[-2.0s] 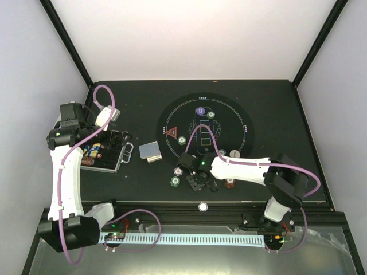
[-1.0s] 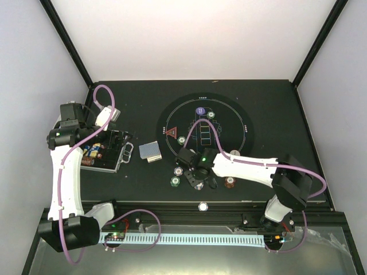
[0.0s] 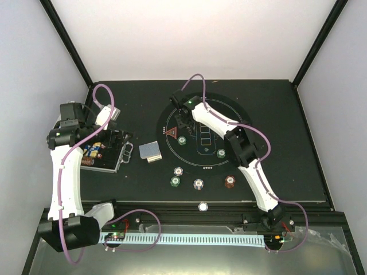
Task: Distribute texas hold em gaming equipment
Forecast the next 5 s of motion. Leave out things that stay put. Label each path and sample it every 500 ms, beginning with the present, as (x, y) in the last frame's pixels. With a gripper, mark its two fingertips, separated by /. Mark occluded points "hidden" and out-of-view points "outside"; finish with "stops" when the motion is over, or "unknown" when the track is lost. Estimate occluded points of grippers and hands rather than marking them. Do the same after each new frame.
robot's right gripper: (183, 125)/(191, 122) (182, 127)/(189, 125) (180, 121)/(193, 117) (184, 164)/(199, 154) (190, 186)/(205, 177) (191, 188)/(204, 179) (192, 185)/(203, 178) (194, 186)/(203, 180) (194, 186)/(203, 180) (195, 185)/(203, 180) (193, 178)/(201, 173)

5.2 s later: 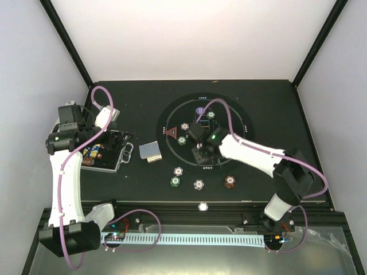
robot's right gripper: (199, 157)/(207, 153) (217, 105)/(225, 105) (218, 109)/(225, 109) (217, 106)/(228, 106) (205, 121)/(220, 118) (194, 181)/(210, 174) (190, 187)/(206, 180) (194, 185)/(203, 181) (196, 183)/(204, 179) (205, 157)/(213, 154) (225, 137)/(234, 136)

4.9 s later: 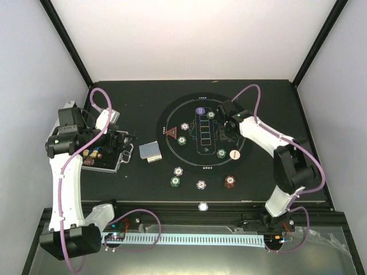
robot's right gripper: (225, 137)/(233, 136) (226, 138)/(234, 138) (229, 139)/(238, 139) (226, 133)/(241, 133) (221, 169)/(239, 167) (222, 178)/(240, 176) (223, 179)/(237, 177) (224, 179)/(235, 178) (225, 179)/(234, 178) (223, 172)/(232, 171) (193, 157)/(202, 154)

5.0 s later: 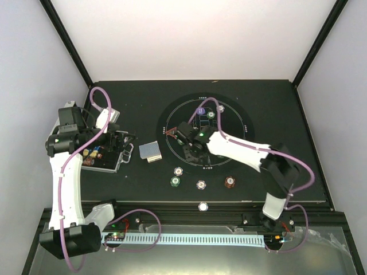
robot's right gripper: (191, 156)/(199, 154) (175, 154)/(183, 151) (177, 152)/(184, 149) (175, 151)/(187, 147) (188, 147)/(203, 143) (222, 179)/(240, 176) (222, 181)/(239, 179) (223, 179)/(237, 177) (224, 179)/(235, 177) (225, 179)/(234, 177) (223, 169)/(232, 168)

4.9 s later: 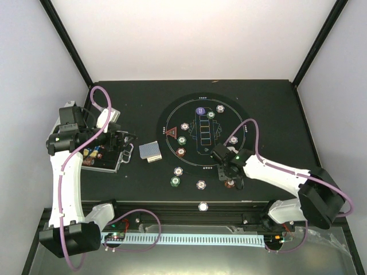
robot's right gripper: (224, 174)/(233, 172) (228, 128)/(237, 128) (230, 106)/(237, 107) (230, 109)/(237, 111) (227, 108)/(238, 110) (228, 114)/(243, 117) (226, 168)/(243, 169) (222, 178)/(238, 178) (225, 181)/(236, 181) stops

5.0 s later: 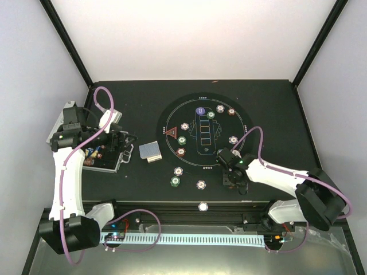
robot's left gripper: (121, 128)/(136, 138) (121, 128)/(136, 138) (121, 128)/(136, 138) (123, 132)/(136, 144) (124, 140)/(134, 154) (138, 143)/(142, 161) (143, 141)/(145, 159) (142, 143)/(145, 161) (142, 143)/(145, 161) (142, 144)/(145, 162) (143, 146)/(145, 163)
robot's right gripper: (227, 181)/(236, 181) (225, 159)/(235, 160) (241, 135)/(250, 136) (243, 136)/(251, 137) (239, 136)/(252, 140) (231, 129)/(248, 133) (220, 145)/(238, 146) (218, 145)/(237, 147) stops

